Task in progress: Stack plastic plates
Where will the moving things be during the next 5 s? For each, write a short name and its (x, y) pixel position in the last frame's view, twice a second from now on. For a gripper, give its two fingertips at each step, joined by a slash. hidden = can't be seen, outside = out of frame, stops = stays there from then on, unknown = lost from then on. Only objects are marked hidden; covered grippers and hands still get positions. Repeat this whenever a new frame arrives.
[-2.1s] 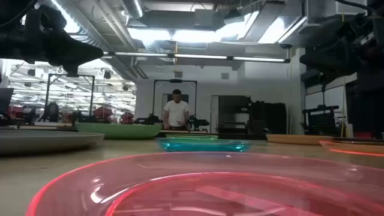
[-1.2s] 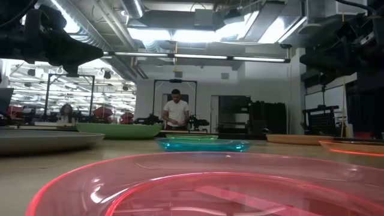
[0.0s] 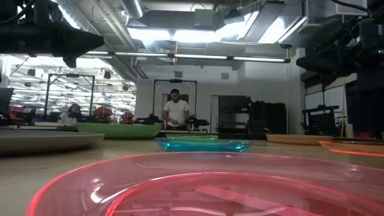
robot's left gripper: (104, 42)/(103, 40) (109, 49)/(109, 48) (118, 60)/(118, 58) (138, 61)/(137, 59) (154, 75)/(154, 73) (165, 78)/(165, 75) (165, 75)/(165, 71) (141, 81)/(140, 76) (128, 88)/(128, 87) (125, 106)/(126, 107) (112, 119)/(111, 121)
robot's right gripper: (296, 62)/(296, 62) (296, 62)/(296, 62) (295, 63)/(295, 63) (294, 66)/(294, 67) (291, 71)/(290, 72) (284, 77)/(284, 78) (279, 76)/(279, 76) (279, 75)/(278, 75) (279, 80)/(279, 80) (278, 76)/(278, 76) (278, 76)/(278, 76)

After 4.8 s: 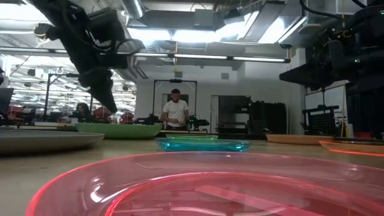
opaque green plate: (119, 131) (119, 131) (119, 131) (119, 131) (117, 130) (117, 124) (114, 113) (82, 97) (49, 85) (37, 75) (34, 75)
beige plate: (44, 142) (44, 142) (44, 142) (44, 142) (44, 142) (44, 142) (44, 142) (43, 142) (38, 143) (35, 145) (35, 145)
robot's left gripper: (116, 111)/(115, 112) (111, 126)/(109, 130) (110, 130)/(109, 134) (110, 131)/(109, 133) (110, 132)/(110, 132) (111, 123)/(111, 124) (112, 103)/(112, 103) (74, 74)/(73, 74) outside outside outside

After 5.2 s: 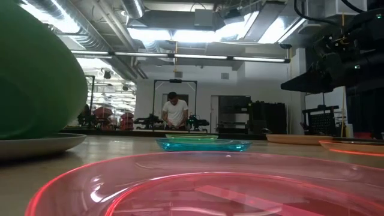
opaque green plate: (33, 78) (35, 104) (32, 113) (31, 127) (43, 127) (54, 128) (69, 128) (85, 127) (98, 127) stops
beige plate: (35, 145) (36, 146) (36, 146) (36, 146) (45, 146) (53, 146) (66, 144) (82, 141) (95, 138) stops
robot's left gripper: outside outside outside outside outside (21, 151)/(10, 156) (84, 141)/(80, 147) (110, 136)/(109, 141) (122, 117)/(121, 120) (161, 83)/(161, 83) (161, 63)/(158, 61)
robot's right gripper: (280, 85)/(280, 85) (280, 85)/(280, 85) (280, 85)/(280, 85) (282, 91)/(282, 91) (282, 93)/(282, 93) (283, 94)/(283, 94) (284, 96)/(283, 96) (284, 96)/(283, 96) (283, 96)/(283, 96) (282, 90)/(282, 90) (275, 91)/(275, 91)

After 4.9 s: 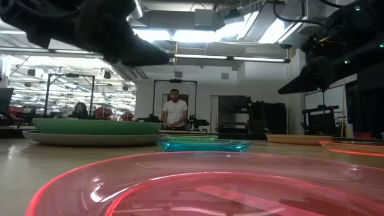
opaque orange plate: (299, 139) (299, 139) (299, 139) (299, 139) (299, 139) (298, 139) (283, 133) (235, 107) (202, 94) (158, 88) (118, 88)
robot's left gripper: (168, 61)/(165, 58) (139, 39)/(135, 35) (138, 40)/(135, 36) (138, 44)/(134, 39) (138, 44)/(135, 40) (138, 44)/(135, 40) (138, 43)/(135, 38) (139, 41)/(137, 35) (141, 35)/(140, 29) (134, 21)/(135, 15) (130, 19)/(132, 14)
robot's right gripper: (277, 90)/(277, 90) (270, 92)/(271, 92) (271, 104)/(274, 103) (281, 126)/(286, 123) (285, 138)/(289, 133) (287, 141)/(288, 140) (277, 135)/(277, 135) (237, 98)/(237, 98) (210, 95)/(210, 95) (170, 86)/(170, 86) (129, 90)/(129, 90)

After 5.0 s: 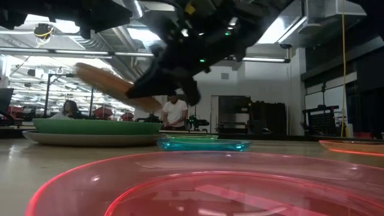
opaque orange plate: (118, 88) (107, 107) hidden hidden hidden hidden hidden hidden hidden hidden hidden
dark blue-gray plate: hidden hidden hidden hidden hidden hidden hidden hidden hidden (359, 133) (301, 96)
robot's left gripper: (130, 19)/(132, 14) (131, 17)/(132, 11) (132, 12)/(133, 6) (131, 11)/(132, 5) (131, 11)/(131, 5) (134, 16)/(135, 10) stops
robot's right gripper: (129, 90)/(129, 90) (109, 113)/(109, 113) (105, 117)/(106, 115) (128, 85)/(128, 83) (212, 59)/(208, 61) (306, 89)/(296, 93) outside outside outside (359, 119)/(359, 119) (279, 96)/(279, 97)

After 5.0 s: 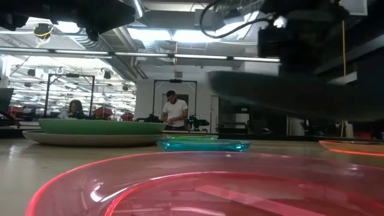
dark blue-gray plate: (301, 96) (218, 59) (174, 70) (150, 78) (119, 91) (113, 105) (104, 122) stops
robot's left gripper: (134, 18)/(135, 12) (134, 18)/(135, 12) (135, 15)/(135, 9) (135, 13)/(135, 7) (135, 10)/(134, 3) (135, 10)/(134, 3) (135, 10)/(134, 3) (135, 11)/(134, 5) (138, 20)/(138, 15) (139, 32)/(139, 27) (140, 33)/(139, 29)
robot's right gripper: (279, 96)/(279, 97) (230, 76)/(231, 76) (199, 81)/(200, 81) (178, 88)/(178, 88) (152, 95)/(153, 95) (145, 106)/(146, 107) (142, 100)/(147, 105) (165, 76)/(168, 80) (223, 78)/(223, 82) (309, 98)/(308, 100) (344, 110)/(341, 112)

